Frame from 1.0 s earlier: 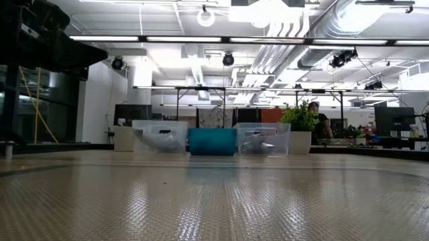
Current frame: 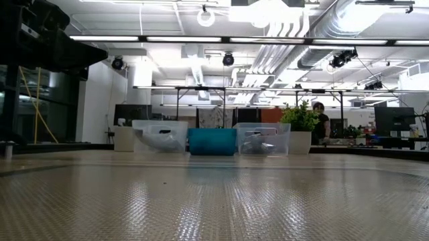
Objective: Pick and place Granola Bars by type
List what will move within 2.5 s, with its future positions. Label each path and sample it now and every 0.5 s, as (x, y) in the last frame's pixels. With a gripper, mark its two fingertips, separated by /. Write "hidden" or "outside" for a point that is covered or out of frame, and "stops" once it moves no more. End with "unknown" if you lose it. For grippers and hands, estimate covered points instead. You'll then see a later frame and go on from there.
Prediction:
right gripper: outside outside (326, 26)/(329, 23) (325, 44)/(327, 41) (323, 62)/(325, 60) (321, 80)/(322, 78)

